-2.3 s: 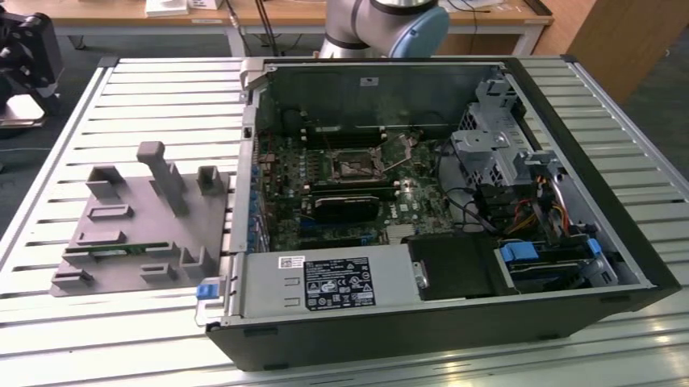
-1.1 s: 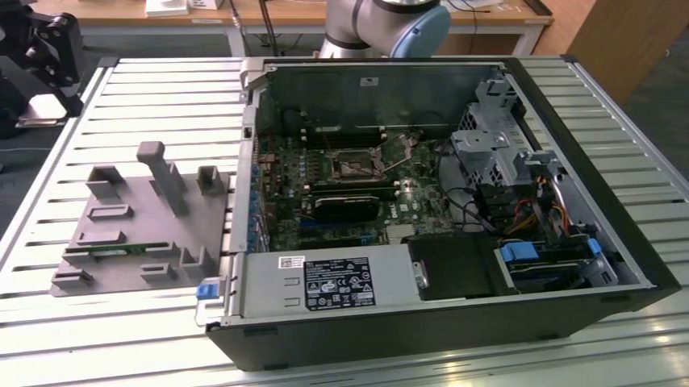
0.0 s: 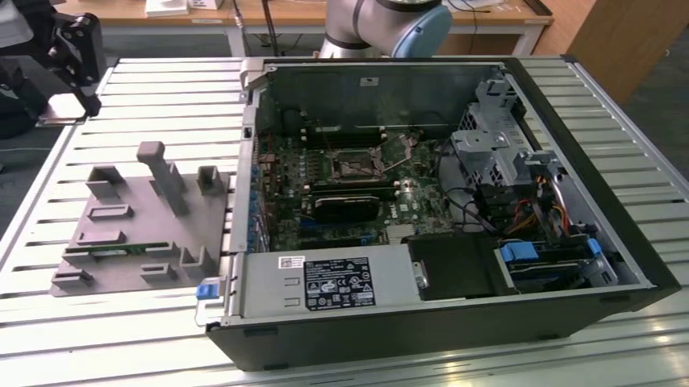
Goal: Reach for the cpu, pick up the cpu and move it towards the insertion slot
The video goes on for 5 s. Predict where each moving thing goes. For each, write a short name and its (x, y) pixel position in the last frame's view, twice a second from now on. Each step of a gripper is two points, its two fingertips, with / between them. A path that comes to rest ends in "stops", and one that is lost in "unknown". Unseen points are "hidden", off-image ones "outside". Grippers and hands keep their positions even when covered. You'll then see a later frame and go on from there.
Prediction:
silver square cpu chip: (61, 109) (67, 109) (73, 109) (79, 109) (85, 109) (91, 108) (98, 108) (102, 108) (107, 108) (111, 108) (117, 108)
gripper: (93, 111)/(48, 113) (98, 111)/(53, 113) (103, 111)/(58, 113) (108, 111)/(63, 112) (114, 111)/(69, 112) (120, 111)/(75, 112) (125, 110)/(80, 112) (129, 110)/(85, 112) (134, 110)/(90, 112) (139, 110)/(95, 111) (145, 110)/(101, 111)

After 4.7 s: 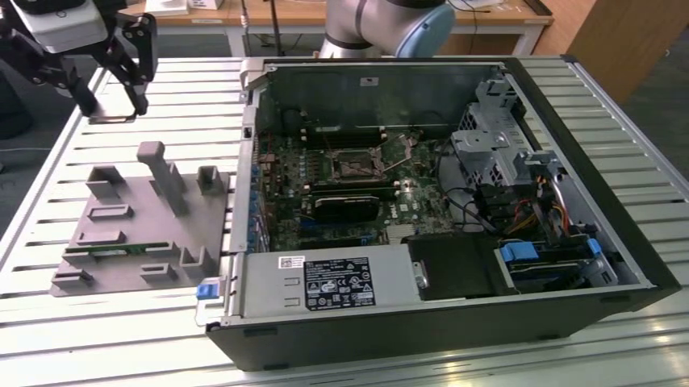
silver square cpu chip: (113, 108) (120, 108) (126, 108) (132, 108) (139, 107) (145, 106) (151, 106) (157, 106) (162, 106) (169, 106) (175, 106)
gripper: (141, 110)/(97, 111) (147, 110)/(104, 111) (154, 110)/(110, 111) (160, 109)/(117, 111) (166, 109)/(123, 111) (172, 109)/(129, 110) (178, 109)/(135, 110) (183, 109)/(141, 110) (189, 109)/(146, 110) (194, 108)/(152, 110) (200, 108)/(158, 110)

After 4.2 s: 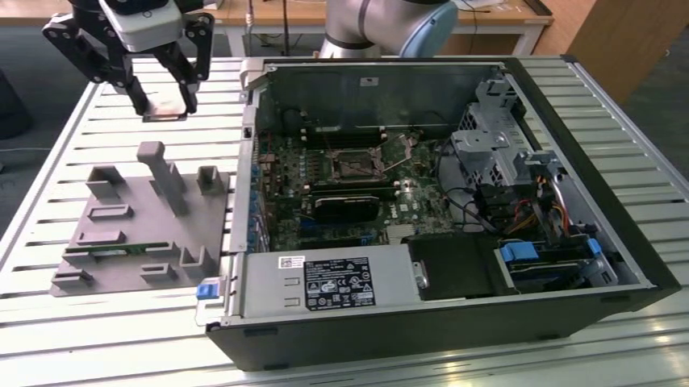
silver square cpu chip: (165, 106) (171, 106) (178, 106) (185, 106) (191, 105) (196, 105) (198, 105) (201, 105) (204, 104) (208, 104) (212, 104)
gripper: (191, 109)/(149, 110) (197, 108)/(154, 110) (203, 108)/(161, 110) (210, 108)/(168, 109) (216, 108)/(175, 109) (222, 108)/(181, 109) (226, 108)/(184, 109) (228, 107)/(187, 109) (230, 107)/(188, 109) (233, 107)/(192, 109) (237, 107)/(196, 109)

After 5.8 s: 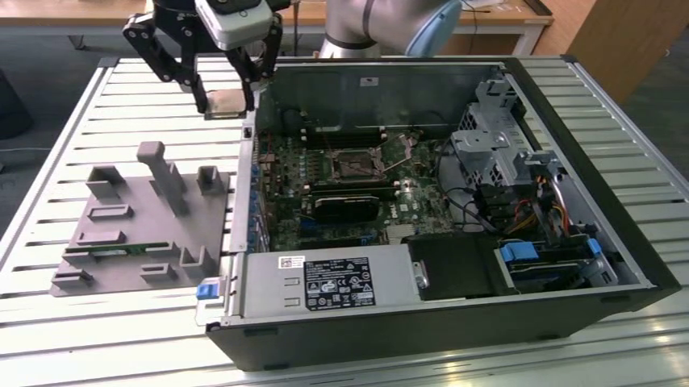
silver square cpu chip: (225, 103) (234, 103) (244, 102) (257, 100) (267, 98) (278, 94) (291, 89) (301, 88) (312, 87) (322, 86) (332, 85)
gripper: (250, 107)/(209, 108) (259, 106)/(218, 107) (267, 104)/(227, 106) (278, 103)/(239, 104) (289, 101)/(251, 103) (298, 96)/(260, 97) (308, 92)/(271, 94) (320, 91)/(284, 92) (331, 90)/(295, 91) (341, 89)/(306, 90) (350, 87)/(316, 88)

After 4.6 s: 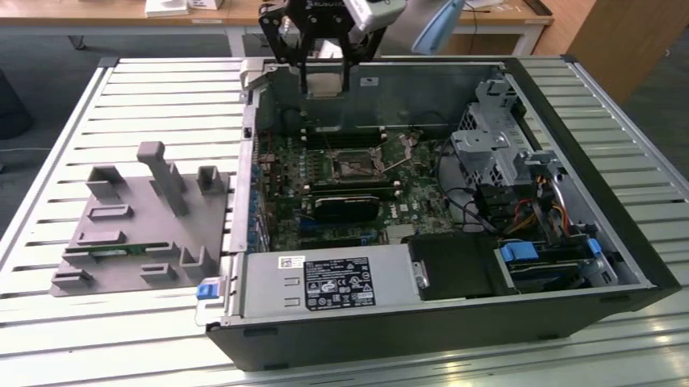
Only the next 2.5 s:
silver square cpu chip: (324, 86) (334, 85) (347, 84) (354, 84) (360, 84) (367, 84)
gripper: (343, 88)/(308, 89) (352, 87)/(318, 88) (362, 86)/(328, 87) (370, 86)/(337, 87) (377, 86)/(343, 87) (383, 87)/(349, 88)

